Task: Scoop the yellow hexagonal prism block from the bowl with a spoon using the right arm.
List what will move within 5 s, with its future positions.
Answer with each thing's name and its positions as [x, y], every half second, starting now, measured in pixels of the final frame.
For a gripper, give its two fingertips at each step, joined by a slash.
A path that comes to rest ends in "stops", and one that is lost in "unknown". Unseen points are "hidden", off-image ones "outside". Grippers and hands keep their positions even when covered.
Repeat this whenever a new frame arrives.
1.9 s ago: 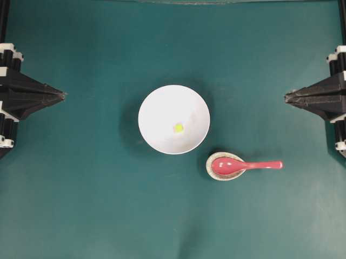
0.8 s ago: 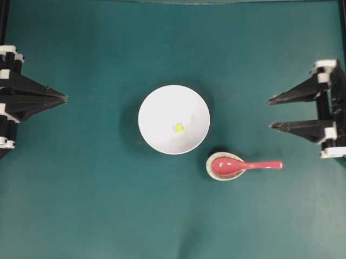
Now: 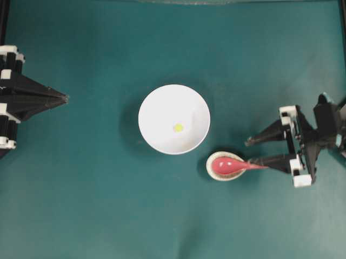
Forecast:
red spoon: [242, 166] [242, 166] [242, 166] [242, 166] [242, 165] [241, 168] [231, 156] [216, 130] [208, 119] [203, 120] [200, 120]
robot's right gripper: [255, 169]/[250, 138] [260, 179]/[255, 148] [258, 179]/[254, 149] [256, 179]/[252, 149] [255, 173]/[253, 154] [255, 174]/[253, 155] [248, 171]/[246, 152] [230, 136]/[231, 117] [222, 119]/[225, 101] [210, 122]/[213, 105] [208, 122]/[212, 105]

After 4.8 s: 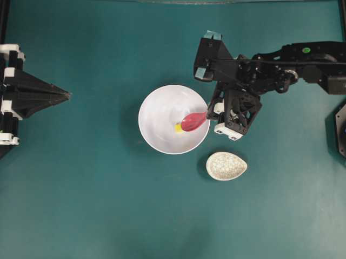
red spoon: [201, 120] [199, 120] [194, 121] [184, 120] [175, 118] [171, 116] [167, 115] [169, 113] [195, 117] [226, 136] [237, 153]
yellow hexagonal block: [178, 128] [178, 128] [173, 127] [162, 126] [152, 123] [149, 122] [148, 122] hidden hidden [177, 121] [177, 121]
robot's right gripper: [209, 122]/[212, 105] [206, 123]/[210, 106] [204, 124]/[207, 107] [189, 123]/[193, 106] [180, 119]/[183, 102] [175, 117]/[180, 100] [172, 114]/[176, 98] [173, 112]/[176, 100] [209, 114]/[211, 101] [242, 137]/[244, 125] [250, 153]/[251, 141]

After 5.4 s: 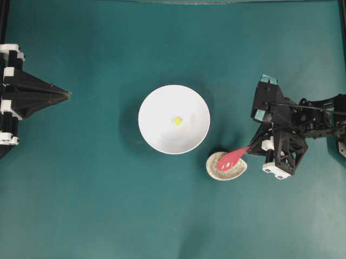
red spoon: [238, 155] [240, 155] [240, 157] [239, 168] stops
robot's right gripper: [249, 155]/[251, 143] [248, 162]/[252, 138] [251, 161]/[254, 133] [264, 158]/[266, 129] [254, 158]/[253, 128] [253, 162]/[249, 132] [260, 169]/[254, 140] [261, 177]/[257, 148] [259, 178]/[256, 149] [257, 179]/[254, 151] [255, 175]/[253, 157]

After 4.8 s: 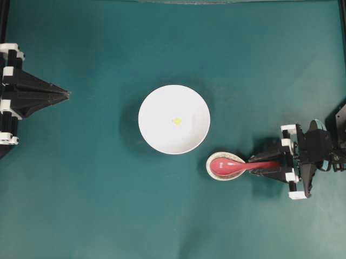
red spoon: [241, 166] [238, 167] [227, 158] [214, 133] [206, 120] [200, 120] [197, 121] [191, 121] [179, 118] [172, 113] [174, 111]
yellow hexagonal block: [177, 121] [177, 121] [177, 121] [177, 121] [177, 121] [177, 121] [177, 121] [174, 120] [161, 114] [155, 111] [155, 109]
robot's right gripper: [256, 178]/[254, 154] [255, 176]/[253, 158] [246, 168]/[244, 149] [231, 140]/[231, 121] [220, 124]/[221, 106] [210, 123]/[212, 105] [207, 123]/[209, 106] [199, 123]/[201, 106] [185, 118]/[188, 101] [178, 115]/[181, 98] [182, 114]/[185, 97]

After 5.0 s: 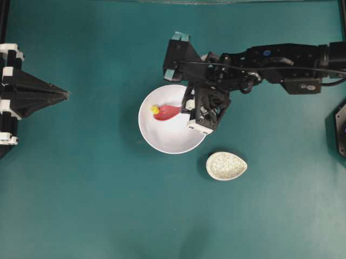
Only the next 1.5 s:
red spoon: [174, 111] [177, 108] [181, 102] [184, 99]
yellow hexagonal block: [155, 110] [157, 106] [161, 101] [167, 97]
robot's right gripper: [182, 114]/[185, 97] [185, 114]/[189, 97] [191, 109]/[194, 90] [201, 110]/[204, 90]

